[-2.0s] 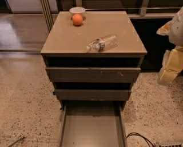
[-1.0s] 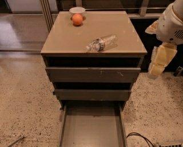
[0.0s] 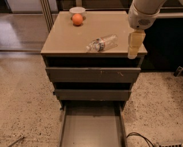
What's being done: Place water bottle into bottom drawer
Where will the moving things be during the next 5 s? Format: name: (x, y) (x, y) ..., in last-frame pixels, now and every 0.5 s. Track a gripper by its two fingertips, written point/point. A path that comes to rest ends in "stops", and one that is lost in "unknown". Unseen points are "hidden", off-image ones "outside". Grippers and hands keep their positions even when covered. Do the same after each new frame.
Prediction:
robot gripper with yellow fingers: (132, 57)/(128, 19) (126, 57)/(122, 23) (124, 57)/(120, 25) (122, 56)/(118, 24) (114, 54)/(111, 24) (108, 53)/(105, 26) (106, 53)/(102, 29) (105, 52)/(102, 32) (103, 49)/(101, 37) (102, 48)/(101, 39) (102, 48)/(101, 39)

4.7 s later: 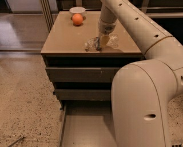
clear plastic water bottle: (102, 42) (102, 42) (102, 41) (106, 38) (107, 40) (107, 44) (107, 52) (106, 65) (105, 85) (105, 95) (104, 96)
robot gripper with yellow fingers: (102, 48)/(101, 39) (102, 48)/(101, 39) (102, 47)/(100, 39) (106, 45)/(104, 36) (107, 47)/(105, 37) (107, 50)/(105, 40) (107, 58)/(104, 47) (106, 71)/(103, 60) (104, 91)/(102, 80) (104, 100)/(102, 90) (104, 101)/(102, 91)

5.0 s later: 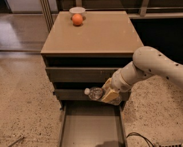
clear plastic water bottle: (104, 96) (102, 107) (100, 118) (97, 126) (96, 125) (94, 124) (93, 125) (93, 127) (93, 128) (93, 130) (94, 134)
robot gripper with yellow fingers: (104, 101)/(102, 91) (101, 112)/(100, 102) (98, 122)/(98, 113) (96, 129)/(97, 120) (94, 129)/(95, 120) (92, 128)/(93, 120) (91, 129)/(93, 121) (91, 130)/(92, 122) (91, 131)/(92, 124) (90, 133)/(92, 126) (92, 137)/(93, 130)

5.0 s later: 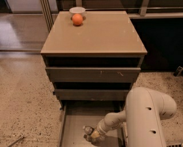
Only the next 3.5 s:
clear plastic water bottle: (94, 134) (93, 137) (92, 138) (92, 138) (92, 138) (92, 136) (92, 139) (92, 142)
robot gripper with yellow fingers: (92, 137)/(93, 130) (91, 140)/(92, 133) (90, 141)/(92, 134) (90, 141)/(91, 134) (89, 141)/(91, 134) (90, 139)/(91, 133) (89, 142)/(92, 132) (88, 145)/(93, 131)

